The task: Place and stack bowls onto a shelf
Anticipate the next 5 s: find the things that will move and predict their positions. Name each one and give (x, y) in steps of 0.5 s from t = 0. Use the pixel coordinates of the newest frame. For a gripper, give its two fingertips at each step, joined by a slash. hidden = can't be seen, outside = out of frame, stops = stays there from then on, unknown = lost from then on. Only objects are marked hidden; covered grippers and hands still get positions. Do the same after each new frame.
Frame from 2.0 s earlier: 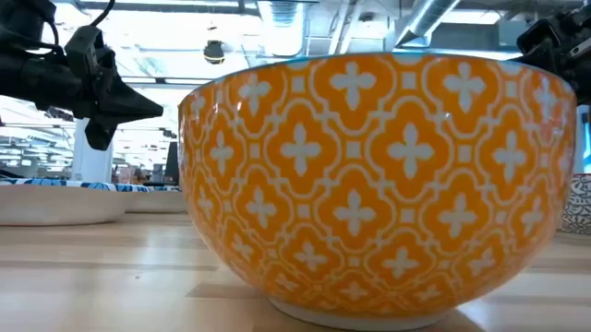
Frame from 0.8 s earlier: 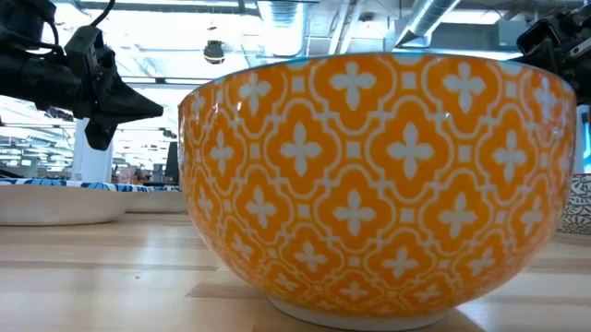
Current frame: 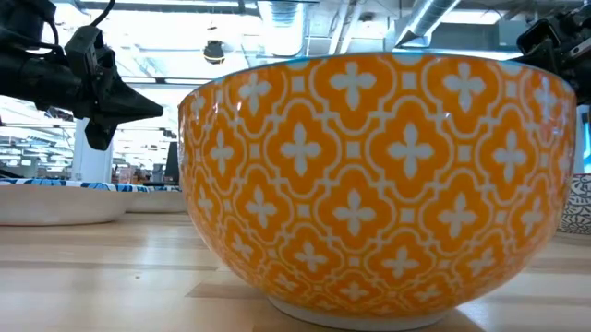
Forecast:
blue-patterned paper bowl: (157, 199) (157, 199) (157, 199) (157, 199) (157, 199) (157, 199) (157, 198) (157, 189) (158, 167) (159, 153) hidden
robot's left gripper: (161, 112)/(161, 112) (159, 137)/(159, 137) (177, 86)/(177, 86) (181, 30)/(181, 29) (148, 94)/(162, 90) (135, 158)/(151, 158) (129, 182)/(145, 186) (131, 194)/(143, 196) (127, 182)/(128, 183) (165, 91)/(165, 91) (230, 89)/(230, 89)
robot's right gripper: (479, 74)/(477, 77) (479, 74)/(477, 77) (469, 76)/(467, 78) (459, 42)/(459, 45) outside/(436, 12) (412, 4)/(414, 31) (412, 13)/(415, 40) (412, 26)/(417, 52) (412, 26)/(417, 52) (412, 25)/(416, 50) (412, 30)/(417, 55)

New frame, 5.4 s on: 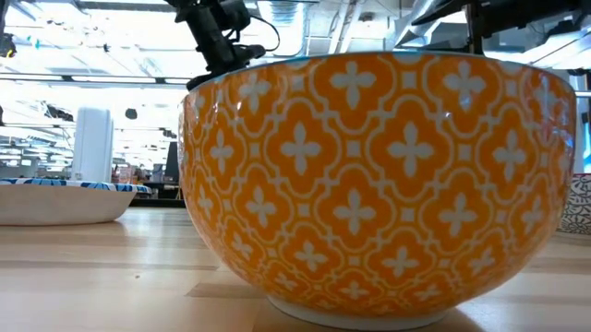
blue-patterned paper bowl: (59, 201) (59, 201) (59, 201) (59, 201) (57, 201) (71, 183) (82, 139) (107, 79) (169, 30) (212, 23) (260, 27)
robot's left gripper: (243, 107)/(245, 106) (226, 84)/(240, 76) (163, 89)/(178, 82) (97, 170)/(114, 167) (59, 197)/(70, 198) (69, 182)/(70, 182) (100, 134)/(100, 134) (111, 72)/(111, 72) (169, 32)/(169, 32) (201, 34)/(201, 34) (241, 29)/(241, 29)
robot's right gripper: (412, 24)/(416, 50) (412, 25)/(416, 51) (412, 30)/(417, 56) (412, 34)/(418, 58) (412, 33)/(417, 58) (412, 35)/(418, 59) (412, 36)/(418, 60) (413, 32)/(419, 54) (413, 35)/(420, 56) (411, 32)/(417, 54) outside/(367, 10)

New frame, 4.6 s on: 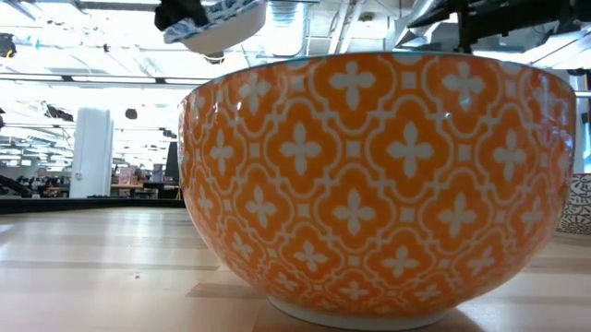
blue-patterned paper bowl: (219, 24) (271, 28) (278, 35) (288, 25) (287, 61) (282, 76) hidden hidden hidden hidden hidden
robot's left gripper: (211, 30)/(211, 30) (247, 31)/(247, 31) (253, 35)/(253, 35) (256, 31)/(257, 31) (233, 54)/(243, 48) (201, 64)/(213, 58) (194, 46)/(206, 38) (161, 67)/(170, 58) outside outside outside
robot's right gripper: (406, 26)/(409, 49) outside/(357, 16) outside/(322, 18) (312, 28)/(312, 29) (307, 74)/(307, 75) (302, 88)/(305, 92) (303, 80)/(314, 96) (309, 58)/(320, 72) (354, 26)/(363, 40) (367, 31)/(377, 45) (367, 31)/(377, 45)

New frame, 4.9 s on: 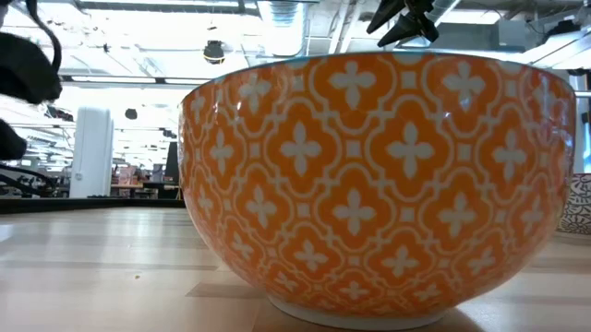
blue-patterned paper bowl: hidden hidden hidden hidden (226, 51) (251, 48) (272, 45) (273, 39) (283, 49) hidden hidden
robot's left gripper: outside outside outside (41, 83)/(40, 83) (210, 26)/(210, 26) (237, 14)/(237, 14) (237, 15)/(237, 15) (244, 9)/(244, 9) (214, 10)/(220, 2) (190, 9)/outside (191, 7)/outside
robot's right gripper: (367, 31)/(377, 45) (367, 31)/(377, 45) (367, 31)/(377, 45) (351, 17)/(360, 37) outside/(306, 12) outside/(314, 22) outside/(314, 20) (309, 20)/(311, 26) (301, 34)/(302, 34) (319, 74)/(320, 76) (302, 81)/(313, 98)

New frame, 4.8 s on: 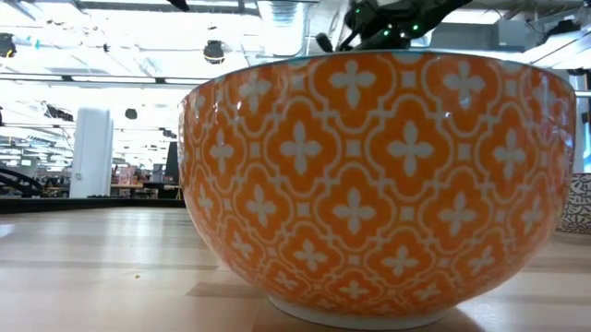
robot's left gripper: (191, 9)/outside (188, 16)/(201, 5) (207, 40)/(219, 27) (208, 47)/(220, 32) (211, 43)/(224, 28) (210, 44)/(222, 29) (203, 45)/(215, 30) (202, 45)/(214, 32) (208, 45)/(219, 33) (284, 23)/(292, 10) (290, 39)/(298, 28)
robot's right gripper: (305, 88)/(311, 99) (322, 62)/(333, 80) (389, 65)/(404, 77) (447, 113)/(467, 120) (477, 156)/(496, 158) (487, 180)/(506, 179) (494, 202)/(509, 200) (496, 202)/(500, 201) (490, 163)/(493, 163) (455, 92)/(457, 93) (407, 102)/(409, 103)

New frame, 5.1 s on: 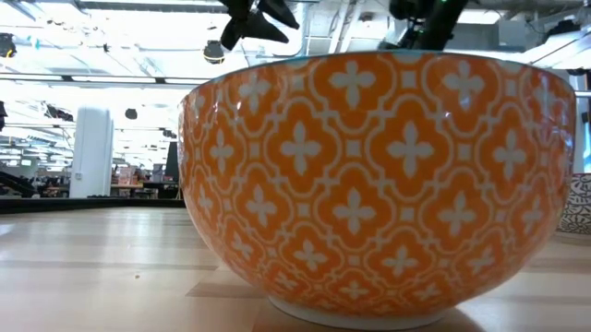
black-and-white patterned bowl: (582, 206) (582, 206) (582, 206) (582, 206) (582, 206) (564, 188) (554, 177) hidden (374, 59) (367, 49) (359, 33)
robot's left gripper: (289, 40)/(297, 28) (280, 51)/(288, 40) (273, 54)/(280, 44) (266, 39)/(272, 28) (282, 20)/(286, 7) (277, 28)/(283, 15) (305, 53)/(312, 39) (349, 49)/(359, 33) (345, 51)/(355, 37) (344, 51)/(344, 50) (343, 30)/(343, 30)
robot's right gripper: (399, 102)/(402, 103) (389, 115)/(392, 116) (385, 92)/(402, 99) (447, 79)/(462, 90) (566, 161)/(578, 166) (589, 201)/outside (507, 142)/(508, 142) (437, 91)/(438, 92) (396, 45)/(397, 46) (387, 37)/(388, 38) (393, 12)/(406, 23)

